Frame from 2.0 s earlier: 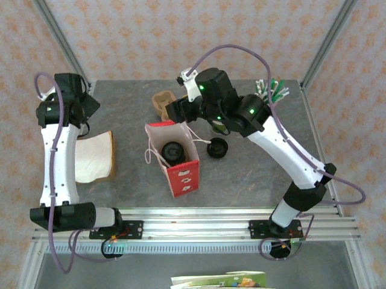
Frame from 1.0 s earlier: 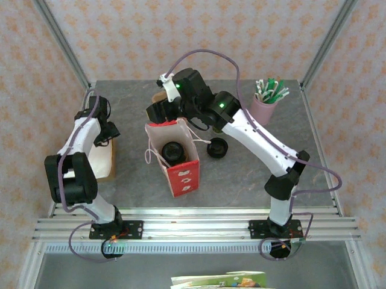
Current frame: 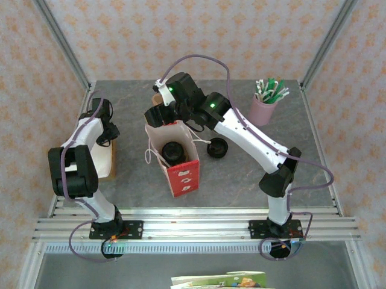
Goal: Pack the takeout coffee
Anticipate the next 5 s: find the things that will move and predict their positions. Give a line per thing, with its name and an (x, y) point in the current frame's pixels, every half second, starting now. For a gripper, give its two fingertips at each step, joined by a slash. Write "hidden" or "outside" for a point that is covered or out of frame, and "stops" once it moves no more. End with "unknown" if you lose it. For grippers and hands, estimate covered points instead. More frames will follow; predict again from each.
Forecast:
white paper napkin: (89, 158) (89, 158) (89, 158) (89, 158) (89, 158) (89, 158) (89, 158) (93, 156) (97, 151) (92, 148) (90, 145)
robot's left gripper: (104, 140)/(110, 137) (105, 139)/(108, 137) (106, 136)/(106, 136) (100, 131)/(106, 129) (104, 135)/(110, 133) (104, 135)/(108, 134) (106, 134)/(106, 134) (99, 124)/(99, 124) (90, 116)/(90, 116) (81, 110)/(81, 109) (77, 109)/(77, 108)
robot's right gripper: (148, 117)/(163, 109) (148, 117)/(163, 109) (148, 117)/(162, 109) (148, 117)/(162, 109) (147, 117)/(162, 109) (148, 117)/(162, 109) (148, 117)/(162, 109) (148, 117)/(162, 110) (149, 114)/(165, 106) (138, 106)/(153, 95) (122, 116)/(133, 101)

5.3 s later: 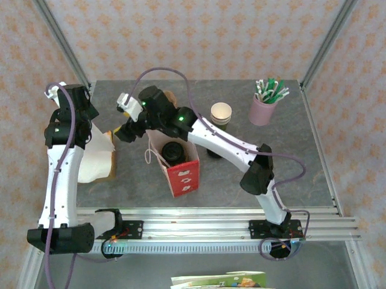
white paper napkin: (89, 143) (90, 117) (94, 111) (93, 110) (96, 109) (113, 106) (130, 102) (146, 102) (157, 118) (167, 134) (178, 144)
robot's left gripper: (76, 108)/(76, 108) (67, 88)/(67, 88) (69, 79)/(69, 78) (71, 79)/(71, 78) (71, 77)/(71, 77) (73, 77)/(73, 77) (55, 72)/(69, 56) (62, 76)/(75, 62) (69, 83)/(81, 69) stops
robot's right gripper: (116, 132)/(124, 115) (111, 133)/(119, 113) (102, 122)/(114, 97) (94, 116)/(107, 94) (97, 109)/(103, 101) (100, 102)/(100, 102) (117, 95)/(117, 95) (156, 96)/(157, 96) (173, 114)/(174, 114) (172, 122)/(172, 121) (188, 129)/(189, 129)

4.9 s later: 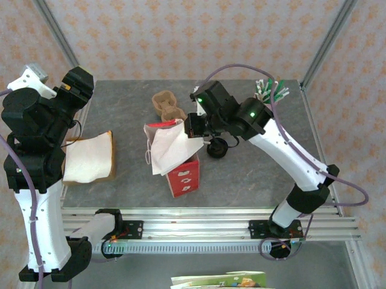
white paper napkin: (176, 146) (186, 137) (188, 131) (184, 136) (180, 138) (176, 138) (172, 139) (170, 141) (168, 142) (168, 144) (168, 146)
robot's right gripper: (187, 128)/(187, 128) (196, 127)/(196, 127) (191, 116)/(191, 116) (179, 127)/(180, 127) (168, 134)/(168, 133) (170, 137)/(171, 137) (163, 136)/(164, 135) (168, 138)/(168, 138) (170, 142)/(170, 142) (173, 148)/(173, 148) (171, 151)/(171, 151)

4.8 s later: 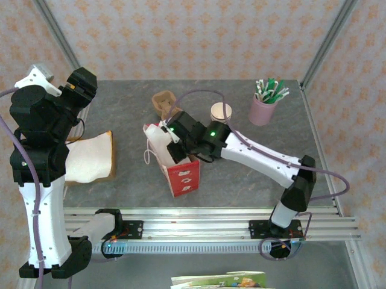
robot's left gripper: (76, 84)/(87, 71) (76, 84)/(88, 71) (77, 83)/(88, 70) (77, 83)/(89, 69) (74, 88)/(91, 72) (76, 89)/(93, 73) (74, 88)/(94, 72) (81, 105)/(104, 93) (98, 139)/(119, 130) (110, 137)/(131, 133) (109, 133)/(130, 130)
robot's right gripper: (172, 150)/(172, 150) (174, 149)/(174, 149) (173, 149)/(182, 144) (167, 130)/(179, 123) (159, 134)/(172, 127) (165, 141)/(176, 134) (159, 114)/(176, 106) (246, 87)/(266, 90) (271, 131)/(288, 138) (265, 133)/(282, 138) (261, 132)/(281, 137)

